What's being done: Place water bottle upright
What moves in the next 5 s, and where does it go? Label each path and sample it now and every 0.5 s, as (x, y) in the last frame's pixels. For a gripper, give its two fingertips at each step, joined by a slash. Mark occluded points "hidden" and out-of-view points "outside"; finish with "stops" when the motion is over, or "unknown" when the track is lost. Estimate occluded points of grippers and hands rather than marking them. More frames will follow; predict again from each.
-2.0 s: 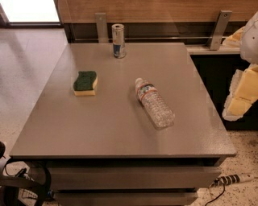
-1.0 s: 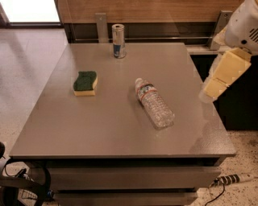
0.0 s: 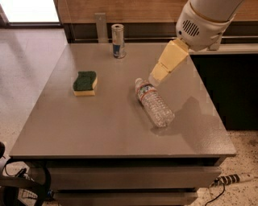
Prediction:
clear plastic water bottle: (154, 104) (154, 104) (154, 104) (154, 104) (154, 104) (154, 104) (154, 104) (153, 104) (148, 105) stops
robot gripper with yellow fingers: (152, 82)/(200, 46) (149, 80)/(206, 53) (146, 78)/(204, 56) (139, 82)/(197, 61) (136, 89)/(192, 70) (130, 100)/(185, 83) (121, 106)/(175, 89) (122, 109)/(168, 93) (135, 109)/(156, 100) stops

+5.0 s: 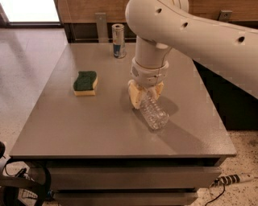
clear plastic water bottle: (148, 105) (150, 102) (153, 94) (154, 81) (154, 70) (154, 67) (154, 68) (152, 69) (151, 68) (148, 67) (145, 65)
robot gripper with yellow fingers: (137, 108)/(156, 100) (138, 106)/(158, 97) (141, 98)/(160, 89) (142, 86)/(159, 76) (142, 75)/(156, 64) (144, 73)/(157, 61) (144, 75)/(157, 60) (142, 78)/(157, 61) (142, 78)/(156, 60) (139, 76)/(153, 59) (137, 74)/(152, 59)

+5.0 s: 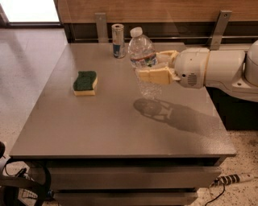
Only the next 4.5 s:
clear plastic water bottle: (145, 65) (142, 66) (141, 70) (141, 77) (141, 83) stops
robot gripper with yellow fingers: (137, 74)/(152, 59) (134, 76)/(150, 61) (133, 80)/(150, 65) (133, 85)/(150, 71) (133, 91)/(150, 77) (133, 90)/(150, 78) stops

